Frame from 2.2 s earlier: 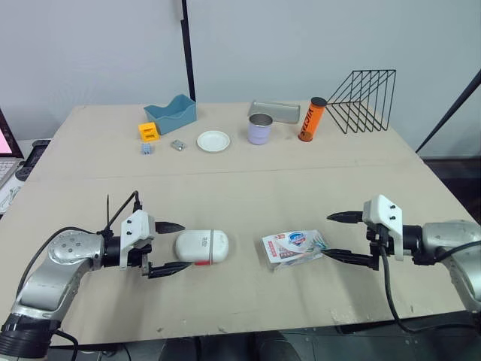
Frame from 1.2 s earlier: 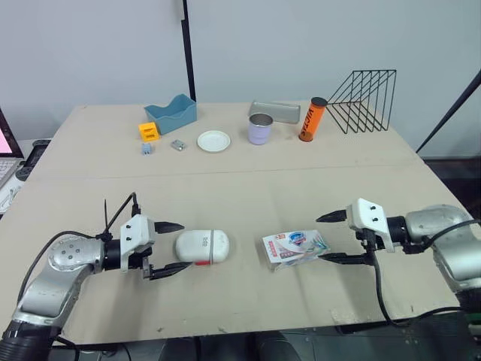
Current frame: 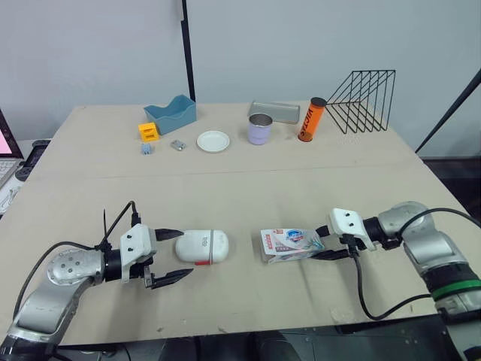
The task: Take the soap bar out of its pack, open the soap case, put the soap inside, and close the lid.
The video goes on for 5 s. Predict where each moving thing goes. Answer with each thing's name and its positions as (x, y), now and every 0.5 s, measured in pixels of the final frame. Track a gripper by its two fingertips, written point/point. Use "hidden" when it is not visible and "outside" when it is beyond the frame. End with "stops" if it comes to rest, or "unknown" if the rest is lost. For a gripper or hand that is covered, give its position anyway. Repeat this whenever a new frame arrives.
printed soap pack: (292, 245) (290, 247) (297, 247) (314, 244) (332, 240) (341, 243) (352, 235) (367, 214) (383, 194) (373, 205) (373, 205)
pink soap bar: hidden (280, 248) (285, 247) (300, 244) (316, 241) (319, 245) (319, 250) (320, 252) stops
left gripper: (184, 234)/(194, 269) (183, 236)/(192, 272) (187, 228)/(196, 264) (200, 222)/(207, 260) (206, 223)/(213, 261) (206, 223)/(213, 261) (206, 224)/(212, 262) (206, 225)/(212, 263) (207, 226)/(211, 264) (206, 227)/(211, 264) (194, 226)/(202, 261)
right gripper: (310, 235)/(308, 256) (310, 238)/(308, 252) (318, 239)/(316, 252) (336, 239)/(334, 251) (355, 235)/(353, 248) (365, 238)/(362, 250) (375, 231)/(372, 243) (388, 215)/(385, 226) (402, 199)/(398, 209) (401, 184)/(385, 209) (338, 190)/(331, 226)

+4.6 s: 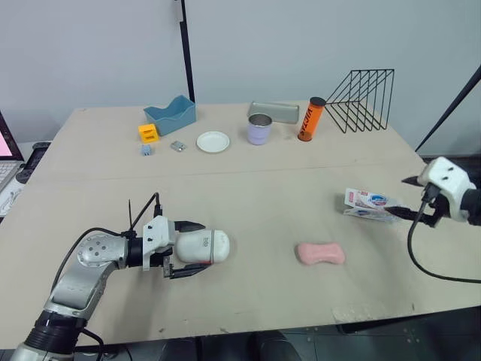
left gripper: (206, 227)/(211, 264) (192, 225)/(200, 260) (185, 230)/(192, 264) (185, 228)/(191, 263) (190, 229)/(194, 264) (195, 231)/(197, 266) (198, 232)/(198, 265) (199, 232)/(200, 265) (201, 233)/(201, 264) (201, 234)/(202, 265) (201, 228)/(203, 262)
right gripper: (401, 181)/(383, 208) (322, 193)/(318, 230) (290, 209)/(291, 248) (284, 216)/(285, 256) (283, 220)/(283, 259) (282, 224)/(281, 263) (281, 225)/(280, 264) (280, 224)/(280, 263) (280, 223)/(280, 262) (276, 208)/(271, 243) (253, 218)/(256, 229)

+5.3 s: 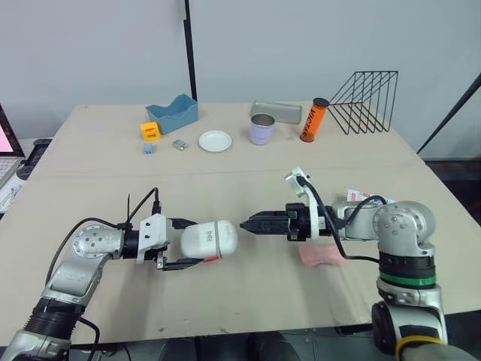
white soap case body with red tab: (201, 241) (204, 240) (211, 241) (212, 241) (210, 241) stops
white soap case lid: (228, 237) (232, 236) (239, 238) (240, 238) (238, 238) (236, 238) (235, 238) (237, 238) (238, 238) (249, 234) (286, 226)
left gripper: (201, 225)/(204, 259) (204, 224)/(207, 259) (212, 224)/(215, 260) (213, 223)/(216, 260) (210, 225)/(213, 260) (210, 224)/(213, 259) (210, 224)/(213, 259) (210, 225)/(213, 259) (210, 225)/(213, 259) (210, 225)/(213, 259) (209, 228)/(210, 262)
right gripper: (239, 225)/(247, 221) (232, 231)/(240, 232) (224, 231)/(232, 235) (226, 232)/(233, 236) (224, 232)/(231, 237) (222, 232)/(229, 236) (222, 241)/(229, 241) (228, 235)/(234, 238) (229, 232)/(235, 237) (240, 229)/(246, 234) (277, 222)/(282, 227)

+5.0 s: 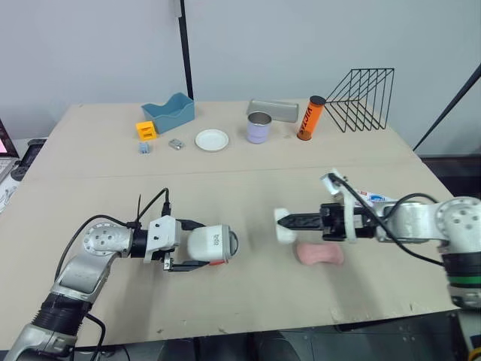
white soap case body with red tab: (208, 244) (208, 247) (210, 249) (211, 247) (219, 244) (227, 240) (235, 250) (214, 251) (191, 252) (175, 252) (176, 254)
white soap case lid: (286, 226) (357, 241) (388, 244) (384, 247) stops
grey ribbed soap tray: (214, 244) (214, 247) (216, 250) (216, 248) (224, 244) (231, 241) (251, 255) (253, 259) stops
left gripper: (209, 228)/(210, 262) (210, 230)/(210, 265) (211, 232)/(210, 267) (212, 230)/(212, 265) (219, 226)/(217, 261) (226, 223)/(223, 257) (236, 233)/(229, 265) (216, 234)/(210, 266) (193, 236)/(189, 268) (177, 237)/(175, 269) (178, 238)/(176, 271)
right gripper: (277, 222)/(282, 227) (345, 237)/(349, 241) (375, 240)/(379, 244) (367, 238)/(371, 244) (337, 225)/(338, 245) (308, 212)/(305, 246) (302, 212)/(299, 248) (302, 210)/(299, 245) (296, 211)/(295, 247) (287, 215)/(290, 254) (283, 220)/(288, 261)

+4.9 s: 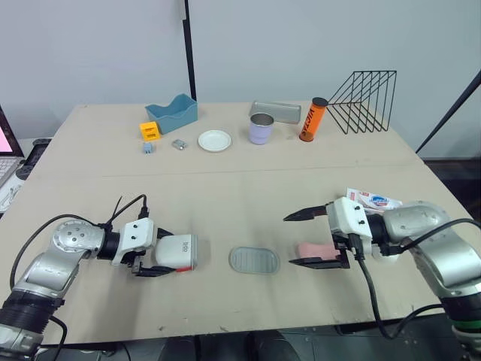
pink soap bar: (321, 253) (321, 253) (321, 253) (321, 253) (321, 253) (321, 253) (321, 253) (319, 250) (306, 243) (266, 241) (259, 249)
left gripper: (178, 237)/(177, 269) (177, 242)/(172, 279) (174, 235)/(171, 272) (187, 215)/(189, 255) (222, 228)/(224, 267) (233, 227)/(233, 268) (231, 227)/(232, 268) (228, 227)/(231, 267) (219, 226)/(221, 265) (204, 227)/(208, 266) (203, 229)/(207, 268)
right gripper: (283, 220)/(288, 261) (284, 220)/(289, 261) (286, 218)/(291, 259) (293, 215)/(297, 255) (314, 218)/(317, 256) (322, 234)/(325, 270) (317, 238)/(320, 270) (314, 242)/(315, 261) (301, 235)/(301, 254) (261, 231)/(262, 252) (256, 240)/(256, 260)

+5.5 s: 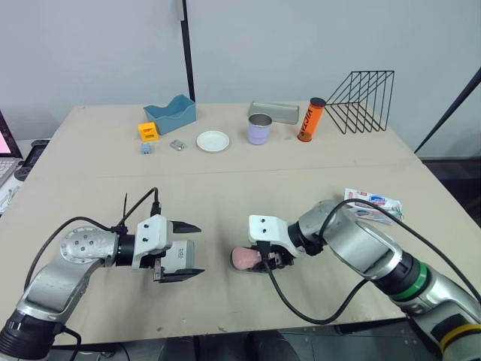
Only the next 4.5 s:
left gripper: (201, 231)/(205, 270) (199, 228)/(202, 266) (196, 226)/(199, 262) (192, 222)/(196, 258) (185, 213)/(189, 249) (173, 226)/(173, 265) (175, 238)/(173, 278) (180, 245)/(175, 283) stops
right gripper: (250, 248)/(250, 269) (259, 244)/(261, 274) (268, 240)/(272, 279) (273, 235)/(279, 280) (265, 223)/(268, 265) (263, 220)/(265, 262) (263, 231)/(266, 273) (264, 237)/(267, 280) (268, 234)/(269, 274) (269, 239)/(269, 276)

